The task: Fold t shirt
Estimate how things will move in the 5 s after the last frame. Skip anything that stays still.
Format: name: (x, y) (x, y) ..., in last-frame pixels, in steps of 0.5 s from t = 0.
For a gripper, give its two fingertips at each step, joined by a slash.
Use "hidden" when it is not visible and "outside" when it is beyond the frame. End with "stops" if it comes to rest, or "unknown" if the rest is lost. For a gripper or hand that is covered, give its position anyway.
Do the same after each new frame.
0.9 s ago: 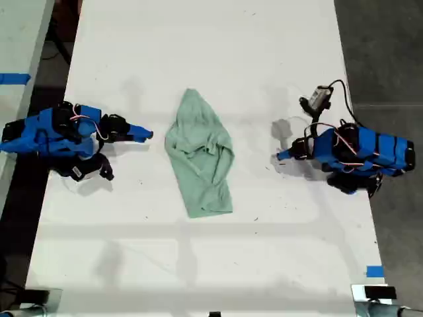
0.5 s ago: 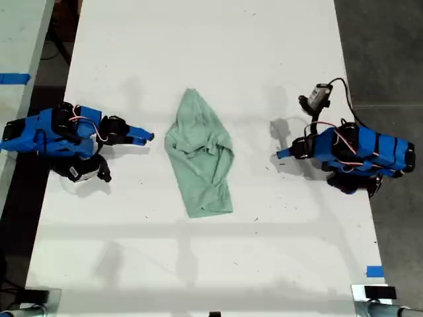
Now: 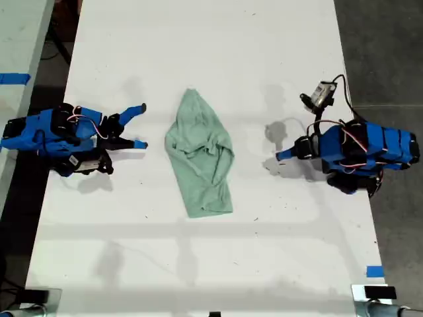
green t-shirt: (200, 156) (200, 156) (200, 156) (200, 156) (200, 156) (194, 160) (190, 155) (189, 143) stops
robot's left gripper: (145, 147)/(160, 126) (150, 149)/(152, 146) (172, 178)/(180, 177) (189, 210)/(199, 211) (191, 213)/(191, 213) (183, 218)/(184, 218) (173, 166)/(173, 166) (156, 117)/(173, 118) (142, 99)/(150, 92) (148, 159)/(149, 158) (146, 152)/(148, 150)
robot's right gripper: (280, 157)/(279, 157) (254, 160)/(254, 160) (232, 183)/(215, 192) (238, 199)/(219, 210) (232, 201)/(223, 207) (222, 209)/(221, 210) (210, 160)/(209, 161) (222, 104)/(205, 111) (246, 127)/(232, 134) (280, 172)/(280, 173) (282, 161)/(281, 161)

